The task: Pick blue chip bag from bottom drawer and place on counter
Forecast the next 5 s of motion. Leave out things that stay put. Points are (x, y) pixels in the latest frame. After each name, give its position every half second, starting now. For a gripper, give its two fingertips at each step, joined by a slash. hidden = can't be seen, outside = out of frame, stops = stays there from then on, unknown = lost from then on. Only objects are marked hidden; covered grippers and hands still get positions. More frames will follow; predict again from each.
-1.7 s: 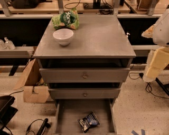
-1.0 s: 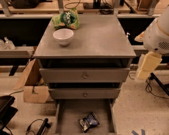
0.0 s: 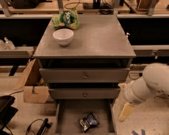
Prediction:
robot gripper: (119, 85)/(120, 121) (116, 85)/(115, 119) (114, 86)/(110, 117) (109, 91)/(107, 120) (105, 97)/(103, 123) (101, 101)/(99, 126) (97, 102)/(96, 126) (93, 104)/(92, 128) (88, 107)/(89, 130) (85, 109)/(87, 131) (84, 113)/(88, 130)

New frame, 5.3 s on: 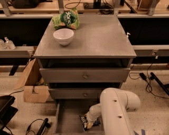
blue chip bag: (89, 121) (89, 121) (90, 120) (91, 119) (97, 117) (102, 114) (107, 112) (107, 110) (106, 105) (106, 92) (107, 76)
robot gripper: (85, 115)/(88, 128) (86, 116)/(88, 127) (86, 116)/(88, 126) (88, 115)/(90, 124) (93, 112)/(94, 122) (99, 110)/(99, 120) (104, 106)/(103, 118) (103, 104)/(103, 116) (103, 100)/(102, 112) (104, 86)/(102, 99) (105, 69)/(101, 84)

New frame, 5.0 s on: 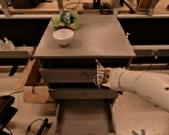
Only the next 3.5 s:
blue chip bag: (107, 76) (108, 61) (110, 46) (107, 40) (103, 35) (102, 26) (104, 21) (103, 21)
robot gripper: (105, 69)/(101, 84) (107, 54)/(102, 69) (109, 38)/(104, 54) (105, 32)/(102, 46) (101, 26)/(98, 40) (100, 18)/(97, 31) (102, 13)/(99, 27) (101, 13)/(98, 27)

